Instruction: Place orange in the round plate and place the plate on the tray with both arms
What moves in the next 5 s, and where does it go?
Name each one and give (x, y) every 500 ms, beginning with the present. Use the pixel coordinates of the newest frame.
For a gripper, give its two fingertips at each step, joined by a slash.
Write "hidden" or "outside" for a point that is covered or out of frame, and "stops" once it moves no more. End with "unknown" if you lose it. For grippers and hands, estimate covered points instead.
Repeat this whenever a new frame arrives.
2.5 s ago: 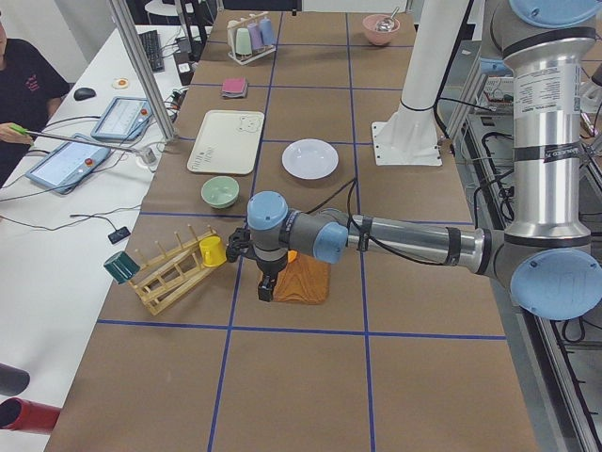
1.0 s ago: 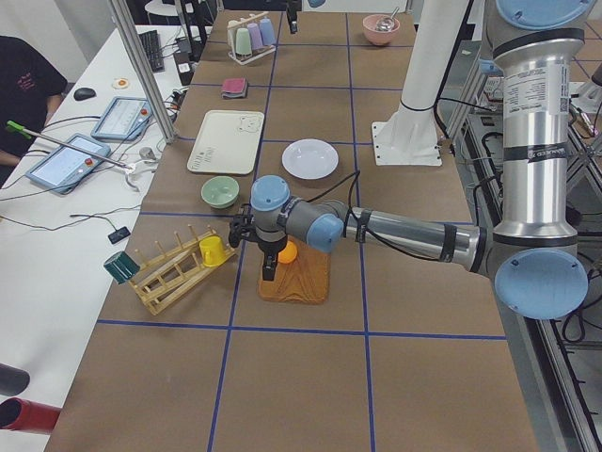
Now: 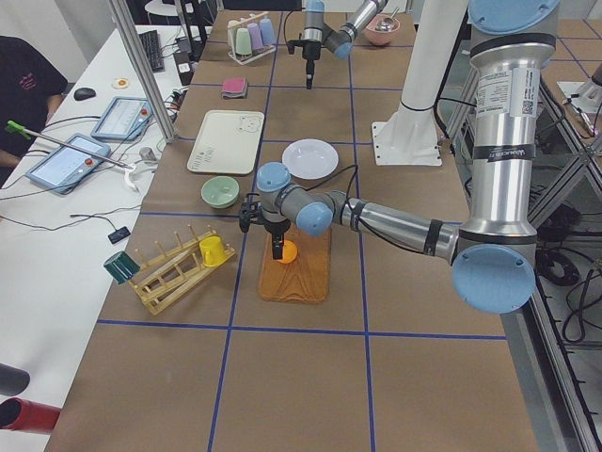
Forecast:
orange: (286, 251) (286, 251) (286, 251) (286, 251) (285, 239) (284, 221) (287, 177) (299, 163) (310, 154) (309, 159) (309, 164)
left gripper: (277, 259)/(280, 252) (277, 261)/(280, 253) (277, 264)/(280, 253) (280, 265)/(283, 253) (282, 252)/(284, 240) (283, 234)/(284, 222) (287, 189)/(288, 177) (300, 173)/(300, 163) (311, 163)/(311, 153) stops
right gripper: (309, 89)/(309, 86) (311, 93)/(312, 89) (313, 96)/(314, 92) (313, 97)/(314, 93) (313, 103)/(314, 99) (312, 111)/(313, 107) (306, 123)/(308, 120) (308, 131)/(310, 127) (311, 138)/(312, 133) (312, 140)/(313, 136) (313, 142)/(314, 138)

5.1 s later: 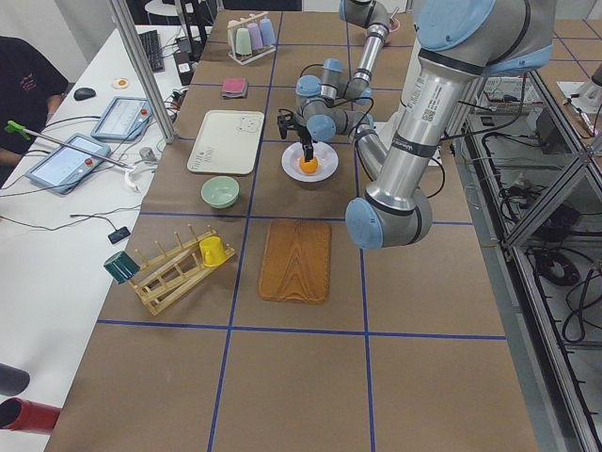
orange: (309, 165) (305, 166) (286, 159) (255, 143) (235, 137) (223, 137) (226, 138) (235, 136) stops
white round plate: (309, 161) (307, 162) (289, 154) (259, 137) (240, 131) (228, 131) (228, 131) (233, 133) stops
left gripper: (309, 162)/(309, 153) (298, 166)/(299, 158) (285, 179)/(287, 173) (273, 195)/(275, 190) (270, 201)/(273, 196) (269, 205)/(272, 199) (268, 206)/(271, 200) (267, 207)/(270, 201) (265, 218)/(268, 212) (262, 232)/(265, 226) (265, 259)/(269, 253)
right gripper: (313, 142)/(314, 138) (311, 141)/(312, 138) (298, 134)/(300, 131) (276, 120)/(278, 120) (259, 115)/(262, 118) (248, 116)/(251, 118) (249, 116)/(252, 117) (256, 115)/(259, 113) (259, 80)/(261, 77) (260, 36)/(261, 32) outside

